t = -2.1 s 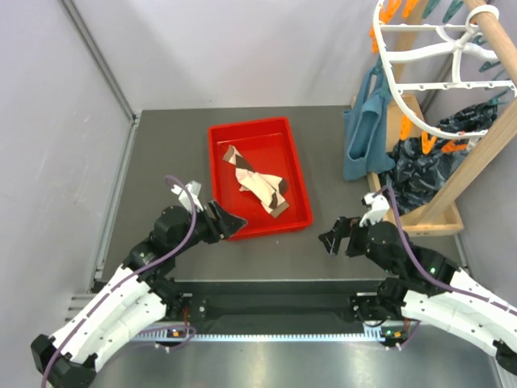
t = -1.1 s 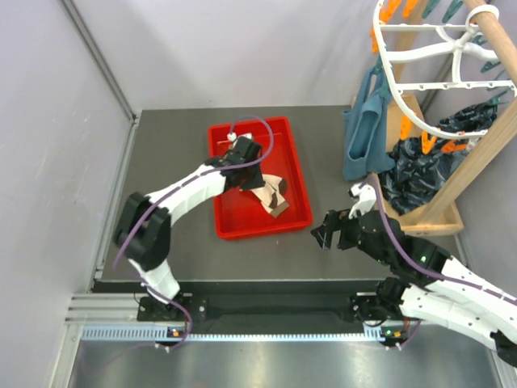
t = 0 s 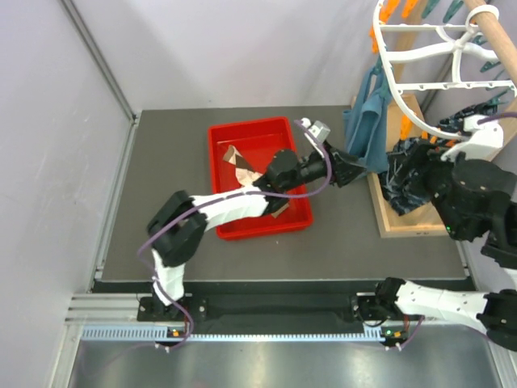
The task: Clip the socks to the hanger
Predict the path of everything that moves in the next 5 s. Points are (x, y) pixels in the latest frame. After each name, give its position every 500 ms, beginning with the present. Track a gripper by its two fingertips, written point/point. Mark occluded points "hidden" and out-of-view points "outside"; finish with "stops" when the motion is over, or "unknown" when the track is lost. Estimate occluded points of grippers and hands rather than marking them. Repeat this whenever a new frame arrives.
robot's left gripper: (358, 158)/(368, 168) (391, 149)/(402, 161) (395, 134)/(408, 144) (403, 135)/(412, 143) (410, 127)/(415, 132) (408, 131)/(413, 135) (401, 136)/(407, 140) (405, 141)/(411, 146) (406, 141)/(411, 146) (404, 140)/(410, 145) (364, 154)/(376, 162)
robot's right gripper: (390, 154)/(422, 159) (410, 134)/(439, 141) (407, 135)/(432, 143) (407, 132)/(433, 140) (405, 132)/(431, 140) (403, 129)/(427, 138) (413, 134)/(434, 144) (396, 126)/(416, 136) (402, 126)/(421, 137) (411, 132)/(413, 133) (412, 132)/(415, 134)

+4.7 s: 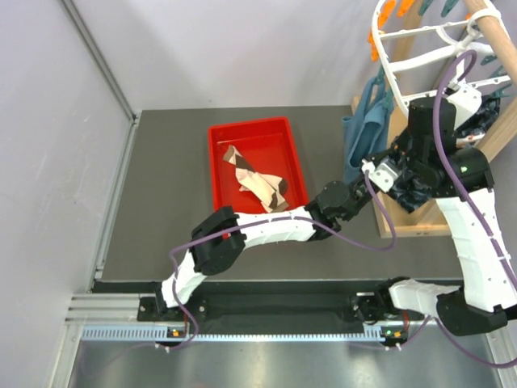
beige and brown striped sock: (252, 177) (252, 177) (252, 177) (252, 177) (252, 177) (253, 177) (269, 176) (315, 194) (340, 209) (358, 202) (366, 197)
robot's left gripper: (396, 147)/(407, 156) (312, 145)/(322, 148) (234, 155)/(240, 153) (236, 161)/(242, 158) (228, 152)/(241, 146) (235, 151)/(235, 151) (256, 130)/(256, 130) (330, 172)/(330, 172) (365, 187)/(365, 187) (382, 172)/(382, 172) (388, 166)/(388, 166)
robot's right gripper: (410, 132)/(413, 133) (412, 133)/(416, 134) (409, 133)/(412, 135) (410, 134)/(413, 135) (408, 134)/(411, 135) (409, 134)/(412, 135) (408, 134)/(411, 136) (403, 133)/(406, 134) (400, 132)/(403, 134) (401, 135)/(404, 137) (401, 138)/(404, 140)

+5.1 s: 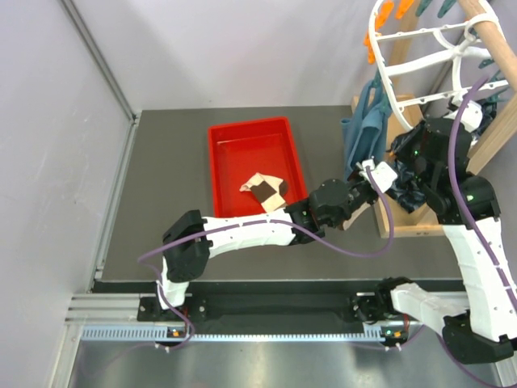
beige and brown striped sock: (367, 196) (368, 196) (369, 196) (382, 190) (397, 181) stops
robot's left gripper: (388, 166)/(388, 166) (389, 165)/(389, 165) (391, 160)/(391, 160) (384, 159)/(392, 166) (377, 169)/(392, 183) (370, 162)/(387, 170) (386, 167)/(407, 170) (395, 178)/(416, 191) (424, 168)/(439, 180) (424, 175)/(435, 184) (433, 164)/(442, 171)
robot's right gripper: (401, 138)/(404, 139) (400, 138)/(403, 139) (385, 144)/(402, 153) (380, 150)/(413, 163) (380, 161)/(417, 166) (378, 175)/(414, 176) (391, 169)/(430, 171) (404, 165)/(445, 169) (416, 156)/(459, 162) (416, 153)/(458, 158) (412, 154)/(454, 159)

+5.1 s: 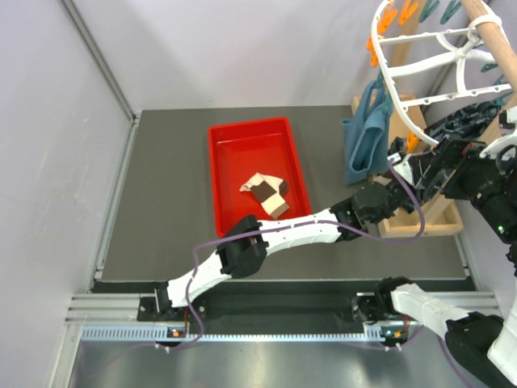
beige and brown striped sock: (395, 183) (395, 183) (395, 183) (392, 183) (391, 181) (392, 179) (392, 180) (383, 185) (372, 174) (356, 161) (353, 158)
robot's left gripper: (435, 164)/(443, 170) (434, 160)/(442, 165) (434, 159)/(439, 162) (419, 164)/(424, 168) (408, 165)/(413, 168) (395, 176)/(395, 176) (419, 176)/(424, 182) (373, 198)/(376, 200) (299, 195)/(305, 197) (262, 205)/(268, 207) (269, 213)/(274, 214)
robot's right gripper: (411, 155)/(452, 159) (401, 160)/(441, 163) (400, 162)/(440, 167) (398, 160)/(437, 166) (396, 161)/(432, 167) (398, 166)/(431, 174) (422, 138)/(459, 149) (392, 167)/(428, 173) (383, 163)/(417, 169) (363, 147)/(375, 148) (318, 113)/(333, 115)

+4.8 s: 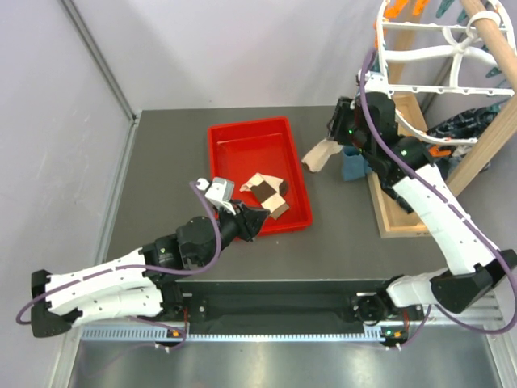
beige and brown striped sock: (333, 146) (395, 182) (396, 181) stops
robot's left gripper: (264, 209)/(269, 211) (288, 218)/(293, 220) (366, 197)/(377, 209) (417, 185)/(427, 196) (429, 162)/(440, 172) (427, 153)/(436, 160) (428, 152)/(434, 156) (421, 153)/(427, 157) stops
robot's right gripper: (328, 124)/(339, 125) (316, 117)/(339, 119) (382, 127)/(411, 131) (408, 137)/(438, 143) (412, 144)/(442, 148) (406, 150)/(435, 154) (406, 156)/(433, 161) (429, 151)/(449, 157) (422, 142)/(440, 147) (420, 144)/(436, 149) (427, 145)/(432, 146)

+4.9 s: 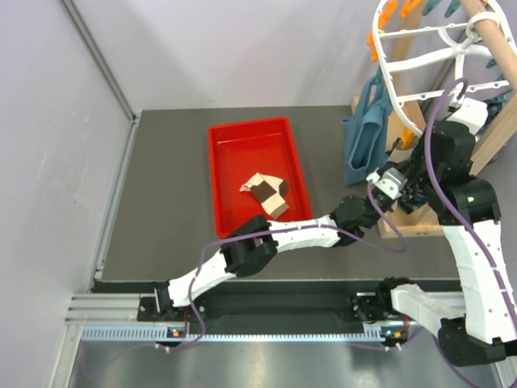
beige and brown striped sock: (396, 178) (394, 175) (391, 173) (391, 171) (391, 171) (390, 170) (390, 170) (390, 170) (389, 169) (385, 166) (381, 163)
beige and brown striped sock: (267, 194) (267, 194) (267, 194) (266, 195) (266, 196) (265, 200) (265, 201) (266, 198) (273, 190) (308, 193) (335, 193)
robot's left gripper: (420, 155)/(426, 160) (400, 162)/(411, 170) (324, 155)/(338, 161) (262, 162)/(272, 162) (275, 187)/(282, 186) (266, 190)/(276, 190) (260, 206)/(270, 206) (268, 202)/(268, 202) (271, 180)/(271, 180) (310, 181)/(310, 181) (355, 179)/(355, 179)
robot's right gripper: (425, 144)/(434, 147) (430, 145)/(430, 145) (429, 145)/(429, 145) (427, 145)/(427, 145) (427, 145)/(427, 145) (424, 145)/(425, 145) (423, 145)/(423, 145) (422, 145)/(422, 145) (421, 145)/(421, 145) (409, 143)/(410, 143) (403, 141)/(404, 141)

